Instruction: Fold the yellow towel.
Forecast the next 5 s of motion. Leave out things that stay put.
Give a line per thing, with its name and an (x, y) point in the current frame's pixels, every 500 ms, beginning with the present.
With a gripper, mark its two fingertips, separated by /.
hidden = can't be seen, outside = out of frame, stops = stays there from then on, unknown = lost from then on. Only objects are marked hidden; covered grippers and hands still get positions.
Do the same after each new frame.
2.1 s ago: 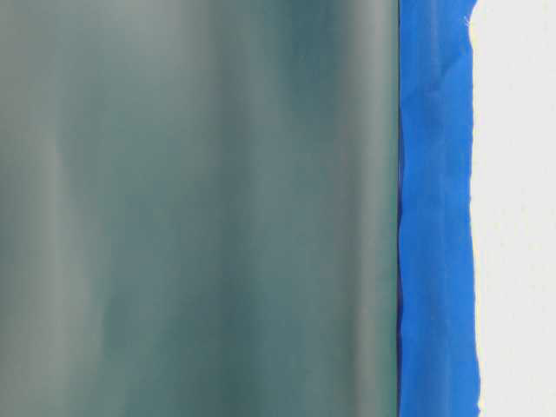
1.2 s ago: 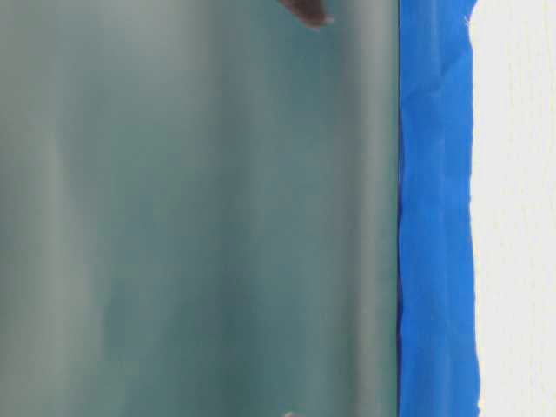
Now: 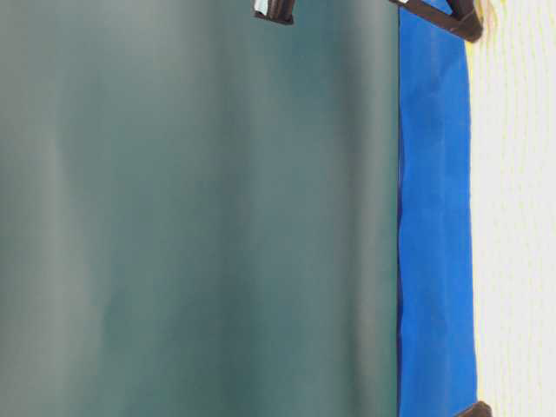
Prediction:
yellow striped towel: (514, 207) (509, 208) (500, 211) (491, 213) (509, 204) (546, 182) (552, 174) stops
left gripper: (487, 407)/(484, 405) (463, 405)/(459, 402) (429, 402)/(424, 398) (414, 406)/(408, 400) outside outside outside outside outside outside outside
right gripper: (480, 34)/(475, 39) (463, 35)/(457, 41) (439, 36)/(432, 42) (436, 20)/(428, 26) outside outside outside outside outside outside outside

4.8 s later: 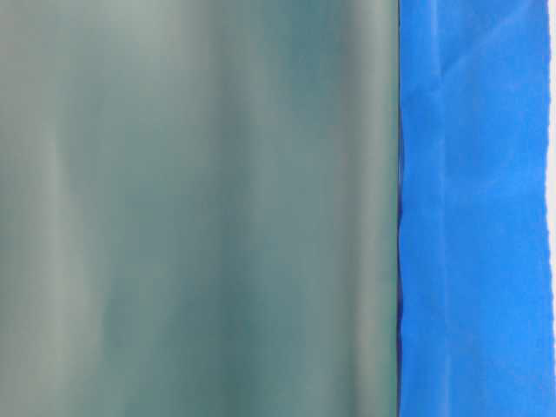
yellow striped towel: (552, 178) (552, 178) (514, 190) (472, 205) (460, 183) (456, 151) (453, 119) (445, 84) (445, 53) (483, 57) (487, 153)
left gripper: outside outside outside outside outside outside (344, 83)/(337, 78) (358, 37)/(351, 35) (378, 0)/(372, 0) (454, 21)/(446, 20) (554, 140)/(548, 137)
right gripper: outside outside outside outside outside outside (337, 123)/(333, 129) (339, 119)/(335, 124) (348, 96)/(344, 101) (370, 90)/(365, 95) (374, 195)/(368, 202)

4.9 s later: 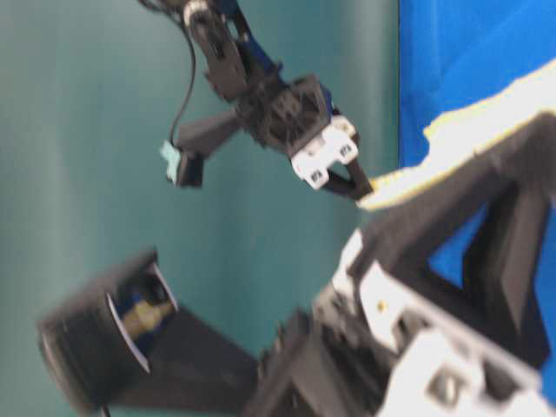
yellow striped towel: (486, 148) (491, 180) (494, 196) (497, 208) (497, 208) (497, 208) (497, 208) (497, 208) (495, 208) (493, 208) (482, 206)
left gripper: (554, 123)/(547, 120) (554, 226)/(554, 221) (545, 274)/(525, 258) (530, 308)/(485, 278) (440, 311)/(415, 294) (366, 307)/(358, 302) (392, 278)/(385, 274) (441, 263)/(435, 258) (448, 254)/(443, 250) (446, 249)/(442, 246) (420, 253)/(415, 248)
right gripper: (372, 190)/(366, 197) (387, 222)/(379, 228) (384, 217)/(374, 221) (376, 203)/(365, 204) (354, 138)/(344, 142) (337, 94)/(329, 99) (389, 143)/(379, 147) (437, 152)/(430, 158) (446, 154)/(440, 160) (446, 155)/(440, 161) (423, 147)/(416, 153)

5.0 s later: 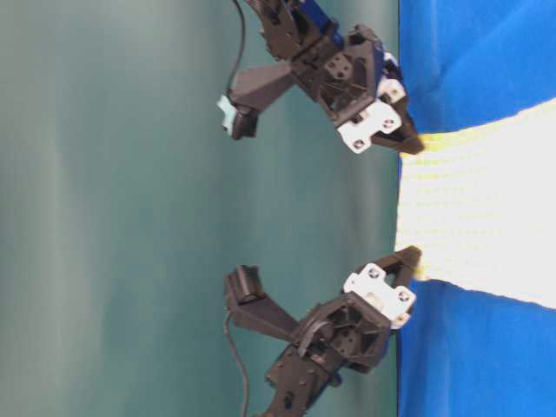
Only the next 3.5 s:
yellow striped towel: (482, 206) (487, 204) (514, 200) (525, 196) (531, 193) stops
left gripper: (420, 253)/(415, 248) (445, 255)/(439, 249) (522, 271)/(513, 263) (545, 289)/(542, 282) (554, 303)/(554, 295) (554, 322)/(554, 306) (554, 333)/(554, 294) outside
right gripper: (423, 147)/(416, 153) (434, 137)/(426, 144) (486, 116)/(477, 125) (530, 99)/(527, 107) (554, 85)/(554, 93) (554, 72)/(554, 82) (554, 70)/(525, 82) outside

